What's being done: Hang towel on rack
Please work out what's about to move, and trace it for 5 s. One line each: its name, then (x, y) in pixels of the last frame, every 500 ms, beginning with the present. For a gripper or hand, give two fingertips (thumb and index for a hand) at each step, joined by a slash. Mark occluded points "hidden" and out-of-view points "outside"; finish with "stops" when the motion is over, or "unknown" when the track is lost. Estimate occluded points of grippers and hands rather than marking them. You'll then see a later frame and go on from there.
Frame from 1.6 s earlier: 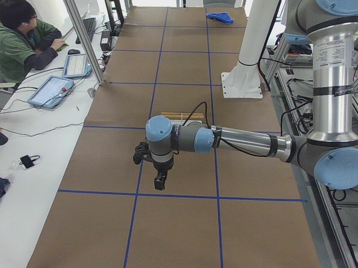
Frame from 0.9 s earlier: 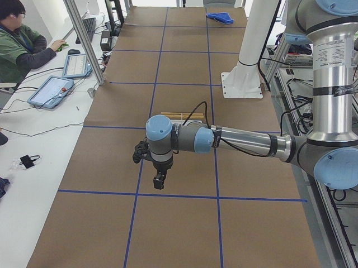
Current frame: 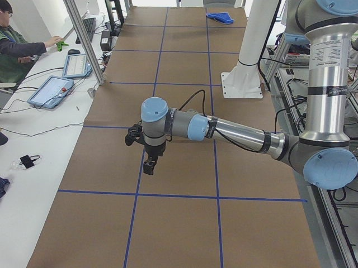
hand on the left: (59, 38)/(63, 40) (59, 39)/(63, 41) (59, 40)/(63, 42) (50, 45)/(53, 48) (38, 51)/(39, 55) (23, 55)/(22, 60) (13, 58)/(10, 63) outside outside outside outside
hand on the right: (22, 58)/(18, 61) (20, 58)/(16, 60) (18, 57)/(14, 60) outside outside outside outside outside outside outside (3, 26)/(0, 22)
robot's left gripper: (151, 173)/(160, 156) (141, 164)/(152, 149) (135, 158)/(146, 143) (134, 155)/(145, 140) (133, 154)/(145, 139) stops
robot's right gripper: (180, 3)/outside (191, 4)/outside (202, 6)/outside (207, 14)/(204, 9) (211, 17)/(208, 13) (211, 17)/(209, 13) (210, 17)/(208, 13) (211, 18)/(208, 14) stops

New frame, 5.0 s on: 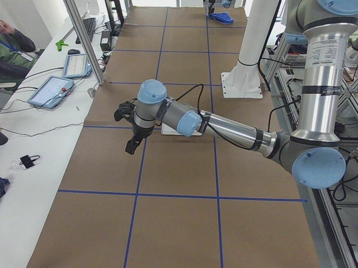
blue towel: (220, 18) (218, 18) (216, 18) (210, 18) (188, 17) (175, 22) (173, 34) (172, 45) (172, 54) (175, 58) (179, 62)
hand on the right: (3, 26)/(0, 22) (3, 25)/(0, 21) (2, 25)/(0, 21) (2, 24)/(0, 20) (2, 23)/(0, 19) (3, 23)/(1, 19) (4, 22)/(3, 18) (6, 22)/(5, 17) (7, 22)/(6, 17) (6, 24)/(4, 19) (5, 25)/(2, 21)
robot's left gripper: (131, 153)/(143, 138) (131, 153)/(143, 138) (131, 153)/(143, 139) (132, 154)/(144, 140) (133, 156)/(144, 141) (133, 154)/(143, 139) (127, 139)/(140, 126) (137, 105)/(144, 90) (152, 81)/(149, 66) (160, 69)/(155, 54) (165, 66)/(161, 55)
robot's right gripper: (210, 19)/(209, 16) (210, 19)/(209, 17) (208, 18)/(208, 18) (201, 18)/(201, 18) (183, 13)/(183, 13) (166, 11)/(166, 11) (162, 27)/(162, 27) (166, 38)/(166, 38) (166, 40)/(166, 40) (167, 45)/(167, 45) (171, 50)/(171, 50)

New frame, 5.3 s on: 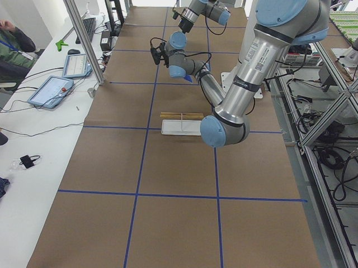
blue towel: (181, 64) (182, 64) (184, 66) (185, 67) (186, 67) (186, 68) (187, 69) stops
robot's left gripper: (166, 65)/(162, 56) (169, 66)/(165, 55) (171, 66)/(167, 56) (173, 67)/(169, 58) (174, 67)/(171, 60) (174, 66)/(172, 61) (171, 68)/(167, 58) (166, 64)/(163, 53) (171, 61)/(168, 51) (172, 60)/(170, 52) (177, 61)/(175, 53)
robot's right gripper: (172, 50)/(172, 50) (173, 51)/(173, 50) (175, 53)/(175, 53) (175, 52)/(175, 52) (176, 52)/(176, 52) (177, 53)/(177, 53) (179, 54)/(179, 54) (183, 58)/(183, 58) stops

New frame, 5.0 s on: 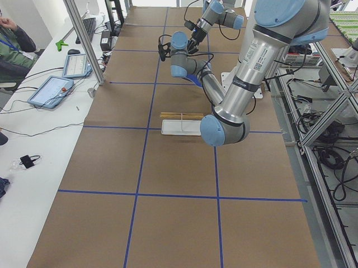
blue towel: (189, 71) (189, 71) (187, 73) (184, 75) (181, 77) (177, 83) (173, 90) (171, 99) (172, 109) (173, 117) (171, 119)
hand on the right: (6, 23)/(2, 19) (6, 23)/(2, 19) (6, 23)/(2, 19) (6, 24)/(2, 20) (6, 24)/(2, 20) (6, 24)/(2, 20) (6, 24)/(2, 20) (6, 23)/(2, 19) (7, 22)/(3, 17) (7, 20)/(5, 14) (8, 17)/(5, 11)
robot's left gripper: (176, 61)/(175, 53) (179, 60)/(177, 53) (178, 57)/(178, 57) (177, 58)/(177, 58) (174, 58)/(174, 58) (168, 63)/(168, 63) (167, 72)/(167, 72) (168, 95)/(168, 95) (164, 119)/(164, 119) (160, 136)/(161, 133) (154, 141)/(160, 128)
robot's right gripper: (183, 59)/(183, 59) (183, 59)/(183, 59) (183, 59)/(183, 59) (184, 58)/(183, 58) (185, 57)/(180, 53) (173, 48)/(170, 43) (163, 37)/(161, 30) (165, 24)/(162, 18) (168, 17)/(165, 11) (168, 16)/(165, 10) (170, 14)/(168, 9)

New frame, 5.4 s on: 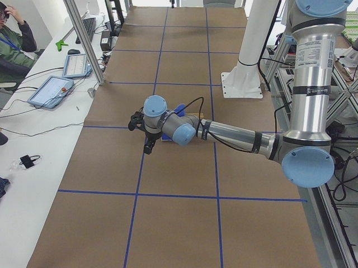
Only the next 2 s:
robot's left gripper: (150, 151)/(157, 136) (137, 176)/(146, 160) (143, 193)/(150, 174) (149, 192)/(155, 173) (150, 191)/(157, 172)
robot's right gripper: (173, 10)/(171, 5) (178, 5)/outside stops

